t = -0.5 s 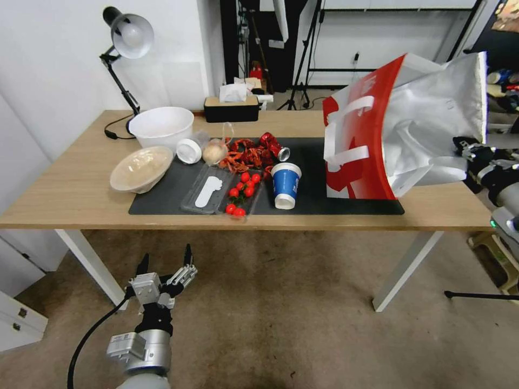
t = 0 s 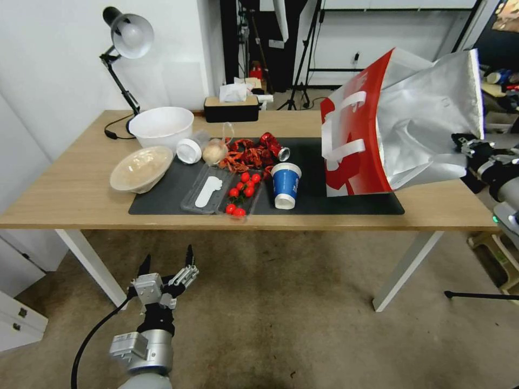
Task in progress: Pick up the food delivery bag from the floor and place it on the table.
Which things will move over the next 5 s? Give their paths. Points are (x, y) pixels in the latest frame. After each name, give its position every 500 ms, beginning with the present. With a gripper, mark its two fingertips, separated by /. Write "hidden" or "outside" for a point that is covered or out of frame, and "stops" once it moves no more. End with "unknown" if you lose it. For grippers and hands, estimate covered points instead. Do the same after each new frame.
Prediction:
red and white delivery bag: (394, 124) (385, 125) (376, 125) (371, 126) (368, 126) (366, 126) stops
robot's left gripper: (152, 255)/(191, 246) (152, 255)/(192, 245) (151, 254)/(190, 245) (151, 255)/(190, 246) (150, 257)/(190, 248) (149, 257)/(189, 248) (146, 256)/(187, 247) (139, 248)/(181, 239) (144, 245)/(186, 239) (150, 249)/(192, 245) (152, 254)/(193, 250)
robot's right gripper: (455, 136)/(455, 136) (450, 134)/(450, 134) (434, 132)/(434, 132) (441, 128)/(432, 113) (448, 109)/(421, 93) (460, 94)/(426, 87) (468, 78)/(433, 71) (439, 119)/(405, 116) (401, 183)/(365, 186) (388, 232)/(349, 237) (384, 232)/(347, 237)

